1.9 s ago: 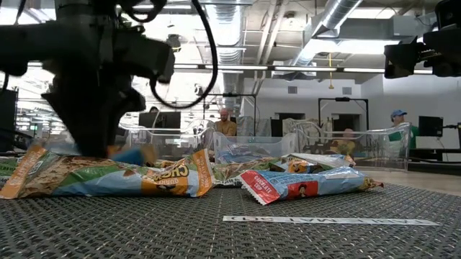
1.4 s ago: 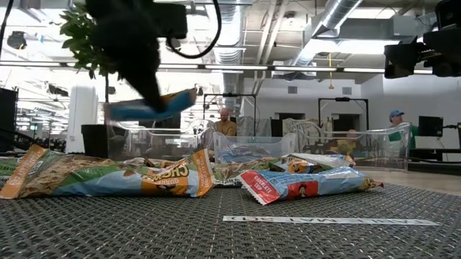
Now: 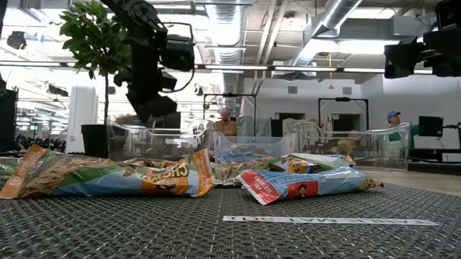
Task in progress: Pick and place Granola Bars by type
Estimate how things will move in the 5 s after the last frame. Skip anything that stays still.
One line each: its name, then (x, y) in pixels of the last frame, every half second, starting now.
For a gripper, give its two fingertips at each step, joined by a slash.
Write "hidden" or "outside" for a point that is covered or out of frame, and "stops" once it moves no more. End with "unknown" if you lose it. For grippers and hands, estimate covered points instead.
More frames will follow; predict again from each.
blue granola bar with orange ends: (144, 122) (147, 152) (148, 158) stops
Chewy granola bar with orange ends: (108, 176) (108, 176) (108, 176) (108, 176) (108, 176) (108, 176) (108, 176) (108, 176) (108, 176) (110, 175) (126, 158)
robot's left gripper: (143, 121)/(144, 122) (145, 122)/(150, 127) (166, 116)/(171, 122) (192, 91)/(191, 95) (134, 72)/(110, 63) (91, 108)/(50, 96) (85, 126)/(42, 117) (117, 144)/(71, 139) (125, 184)/(76, 196) (106, 188)/(75, 193) (101, 179)/(89, 180)

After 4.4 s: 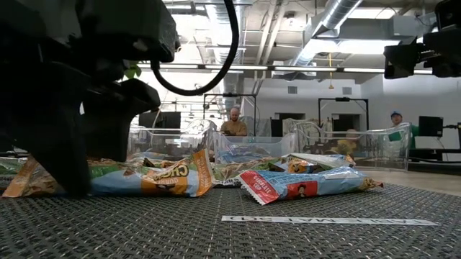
Chewy granola bar with orange ends: (109, 176) (111, 171) (185, 104) (209, 90) (202, 90) (177, 102) (164, 122) (158, 143) (153, 156) stops
robot's left gripper: (114, 186)/(79, 193) (99, 185)/(86, 187) (177, 115)/(175, 115) (212, 97)/(213, 97) (204, 90)/(207, 91) (171, 105)/(174, 106) (159, 129)/(162, 131) (153, 138)/(156, 140) (157, 135)/(165, 138) (186, 111)/(190, 115) (191, 98)/(185, 100)

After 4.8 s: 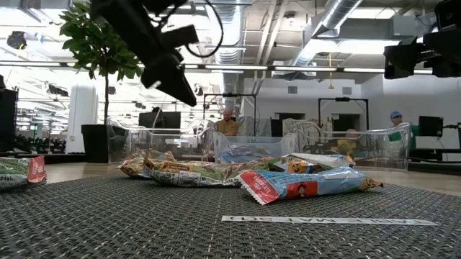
green and white granola bar with red ends: (16, 173) (16, 173) (16, 173) (16, 173) (16, 173) (18, 173) (32, 171) (85, 144) (197, 81) (236, 68) (263, 60)
robot's left gripper: (196, 101)/(196, 105) (159, 94)/(146, 92) (65, 104)/(40, 92) outside outside outside outside (88, 143)/(88, 143) (209, 79)/(209, 79) (255, 57)/(255, 57) (267, 64)/(267, 64)
robot's right gripper: (422, 43)/(386, 52) (422, 43)/(386, 52) (422, 43)/(386, 52) (422, 43)/(386, 52) (422, 43)/(386, 52) (422, 43)/(386, 52) (422, 43)/(386, 52) (422, 43)/(386, 52) (421, 46)/(386, 48) (423, 36)/(387, 55) (401, 28)/(375, 53)

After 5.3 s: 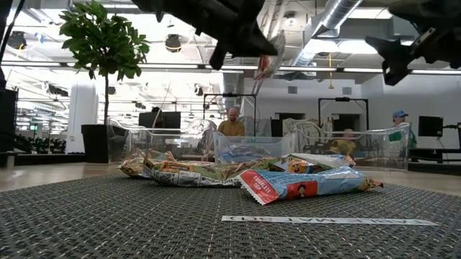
green and white granola bar with red ends: (270, 58) (287, 19) (288, 17) (288, 15) (287, 18) (287, 25) (296, 42) (318, 74) (337, 103) (346, 121) (355, 139)
robot's left gripper: (276, 53)/(276, 53) (291, 11)/(291, 11) (292, 8)/(292, 8) outside outside (284, 20)/(290, 12) (271, 37)/(283, 29) (255, 61)/(268, 59) (246, 80)/(255, 83) (234, 101)/(240, 106) (235, 102)/(240, 107)
robot's right gripper: (387, 17)/(366, 42) (349, 16)/(337, 39) (301, 15)/(296, 35) (285, 16)/(282, 33) (283, 23)/(283, 27) (283, 26)/(282, 30) (283, 62)/(284, 64) (311, 95)/(313, 97) (343, 117)/(347, 118) (356, 127)/(360, 128) (367, 137)/(372, 138)

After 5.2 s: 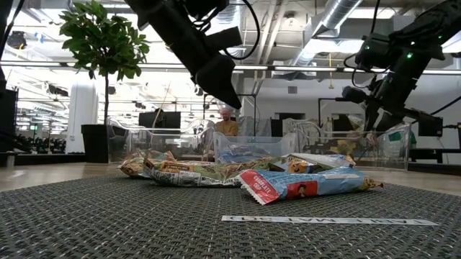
green and white granola bar with red ends: (359, 146) (357, 153) (355, 160) stops
blue granola bar with red ends: (164, 168) (164, 168) (164, 168) (164, 168) (164, 168) (164, 168) (165, 168) (176, 160) (205, 137) (241, 91) (267, 55)
robot's left gripper: (234, 103)/(240, 107) (234, 103)/(240, 107) (234, 103)/(241, 107) (236, 110)/(238, 112) (189, 134)/(176, 134) (176, 133)/(159, 133) (163, 174)/(145, 183) (159, 176)/(147, 182) (169, 171)/(168, 172) (232, 100)/(233, 101) (254, 62)/(255, 63)
robot's right gripper: (365, 136)/(370, 138) (363, 135)/(372, 139) (347, 126)/(358, 131) (312, 92)/(318, 98) (307, 79)/(308, 84) (308, 73)/(308, 79) (310, 65)/(309, 72) (310, 65)/(309, 72) (310, 65)/(309, 72) (309, 62)/(308, 70) (304, 50)/(303, 59)

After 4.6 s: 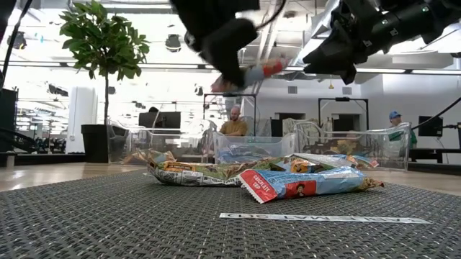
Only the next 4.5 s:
blue granola bar with red ends: (250, 75) (271, 50) (279, 43) (279, 42) (279, 43) (278, 43) (278, 43) (278, 43) (278, 45) (286, 72)
robot's left gripper: (239, 85)/(240, 86) (263, 61)/(264, 61) (281, 51)/(283, 51) (280, 51)/(281, 51) (285, 48)/(287, 47) (278, 52)/(280, 52) (278, 52)/(280, 52) (281, 52)/(283, 52) (275, 53)/(289, 52) (256, 67)/(271, 72)
robot's right gripper: (308, 60)/(308, 68) (301, 41)/(301, 51) (298, 28)/(297, 37) (296, 34)/(297, 43) (285, 37)/(285, 48) (286, 29)/(285, 40) (286, 25)/(285, 33) (286, 28)/(285, 31) (286, 29)/(285, 31) (288, 62)/(288, 64)

